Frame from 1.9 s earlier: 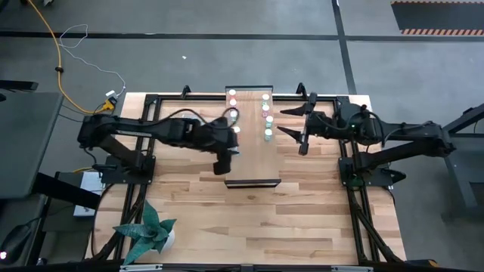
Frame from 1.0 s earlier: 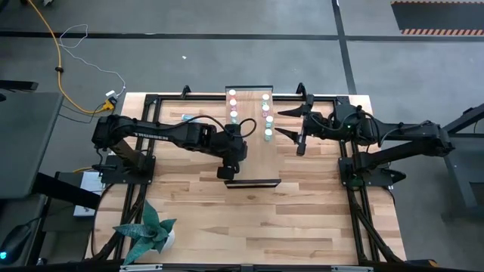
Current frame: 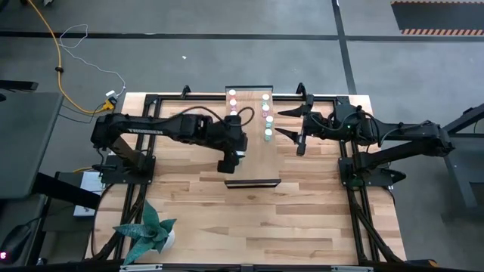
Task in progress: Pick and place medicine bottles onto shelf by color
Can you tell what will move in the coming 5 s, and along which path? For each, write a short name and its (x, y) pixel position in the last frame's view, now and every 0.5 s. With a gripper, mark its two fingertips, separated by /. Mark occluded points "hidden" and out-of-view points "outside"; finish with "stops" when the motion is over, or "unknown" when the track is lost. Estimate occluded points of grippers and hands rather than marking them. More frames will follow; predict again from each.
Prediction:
light blue medicine bottle: hidden hidden hidden (189, 118) (189, 118) (189, 118) hidden hidden hidden hidden (247, 117)
green plant in white pot: (151, 234) (151, 234) (151, 233) (152, 228) (153, 223) stops
robot's left gripper: (246, 142)/(244, 156) (214, 107)/(219, 121) (186, 110)/(194, 119) (188, 113)/(191, 124) (189, 110)/(191, 121) (189, 113)/(190, 123) (190, 119)/(190, 122) (193, 118)/(193, 121) (191, 107)/(191, 111) (206, 97)/(207, 102) (248, 114)/(248, 119)
robot's right gripper: (275, 127)/(278, 114) (275, 129)/(278, 115) (275, 130)/(278, 116) (276, 130)/(278, 116) (276, 131)/(278, 117) (276, 131)/(278, 117) (276, 131)/(278, 117) (276, 131)/(278, 117) (276, 131)/(278, 117) (276, 131)/(278, 117) (268, 147)/(267, 134)

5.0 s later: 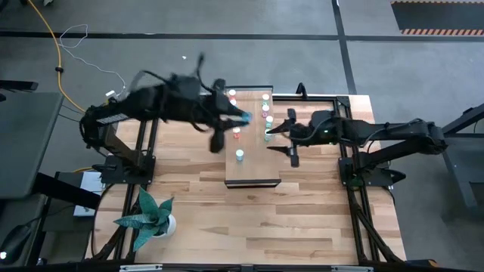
light blue medicine bottle: (247, 117) (242, 129) (246, 139) (260, 144) (265, 146) (264, 142) (264, 143) (263, 144) (260, 144) (254, 143) (255, 141)
robot's left gripper: (248, 114)/(248, 119) (254, 124)/(254, 129) (246, 135)/(246, 139) (266, 144)/(266, 148) (267, 144)/(267, 149) (267, 140)/(267, 144) (267, 141)/(267, 145) (267, 141)/(267, 146) (249, 136)/(250, 149) (244, 132)/(245, 145) (250, 136)/(250, 150)
robot's right gripper: (268, 147)/(267, 134) (259, 146)/(259, 133) (261, 145)/(262, 134) (259, 150)/(259, 139) (260, 156)/(258, 145) (260, 157)/(258, 145) (260, 155)/(258, 146) (260, 153)/(259, 148) (257, 149)/(257, 143) stops

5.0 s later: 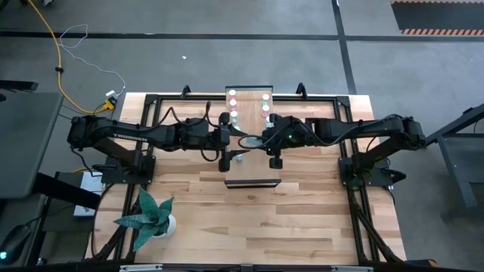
light blue medicine bottle: (255, 141) (255, 144) (255, 144) (252, 143) (244, 137) (239, 140) (249, 140) (251, 139) stops
robot's left gripper: (250, 136)/(250, 150) (255, 137)/(255, 150) (255, 140)/(255, 149) (255, 142)/(255, 148) (244, 131)/(244, 136) (234, 135)/(234, 140) (248, 137)/(248, 142) stops
robot's right gripper: (257, 147)/(257, 142) (257, 150)/(257, 144) (257, 150)/(257, 145) (259, 152)/(258, 144) (276, 152)/(276, 139) (265, 156)/(264, 142) (260, 151)/(258, 139) (260, 151)/(257, 136) (252, 149)/(250, 135) (252, 146)/(251, 139) (252, 145)/(251, 140)

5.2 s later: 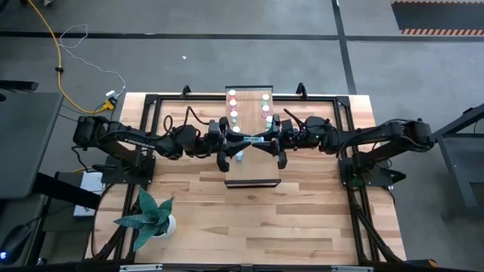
light blue medicine bottle: (253, 140) (268, 135) hidden hidden hidden hidden hidden hidden (268, 154) stops
robot's left gripper: (250, 137)/(251, 142) (240, 134)/(241, 143) (225, 141)/(226, 152) (224, 143)/(225, 153) (224, 142)/(225, 152) (224, 142)/(225, 152) (224, 142)/(225, 152) (223, 142)/(225, 152) (223, 137)/(225, 148) (220, 119)/(221, 124) (205, 137)/(205, 137)
robot's right gripper: (253, 144)/(252, 140) (265, 137)/(265, 132) (277, 147)/(279, 142) (272, 158)/(274, 153) (273, 159)/(274, 154) (271, 159)/(273, 154) (266, 159)/(269, 150) (279, 158)/(281, 148) (300, 157)/(303, 147) (297, 152)/(299, 143) (298, 147)/(298, 146)

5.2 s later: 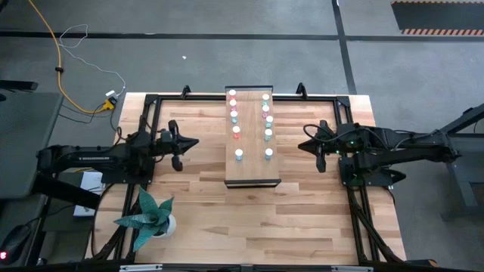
robot's left gripper: (199, 141)/(199, 141) (195, 150)/(195, 150) (194, 159)/(194, 159) (194, 160)/(194, 160) (191, 160)/(191, 160) (189, 162)/(189, 162) stops
robot's right gripper: (298, 147)/(298, 146) (304, 142)/(304, 142) (304, 148)/(304, 148) (304, 154)/(304, 154) (304, 156)/(304, 156) (304, 156)/(304, 156) (304, 160)/(304, 160) stops

